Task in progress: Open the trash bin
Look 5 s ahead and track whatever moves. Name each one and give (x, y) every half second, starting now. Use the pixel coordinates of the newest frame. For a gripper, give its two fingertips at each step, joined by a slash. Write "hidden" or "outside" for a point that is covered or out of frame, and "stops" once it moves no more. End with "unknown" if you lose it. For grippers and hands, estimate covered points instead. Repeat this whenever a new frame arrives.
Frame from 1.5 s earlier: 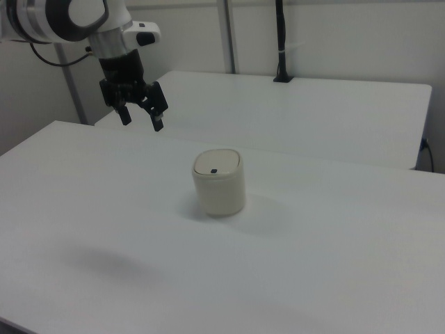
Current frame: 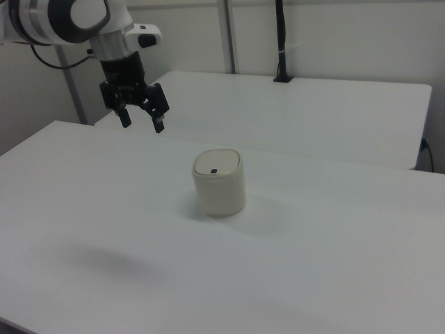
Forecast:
cream trash bin lid: (217, 161) (217, 161) (217, 161) (217, 161) (217, 162) (217, 162) (216, 153) (216, 142) (216, 136) stops
gripper: (160, 131)/(130, 126) (172, 131)/(142, 130) (195, 128)/(189, 126) (205, 136)/(205, 136) (213, 158)/(213, 158) (219, 166)/(219, 166) (221, 166)/(221, 165) (210, 137)/(209, 136) (170, 127)/(160, 119) (140, 133)/(121, 121) (148, 135)/(121, 127)

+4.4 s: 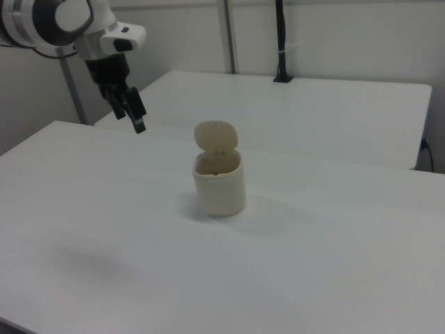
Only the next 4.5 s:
gripper: (142, 131)/(124, 118) (145, 135)/(120, 127) (151, 133)/(124, 126) stops

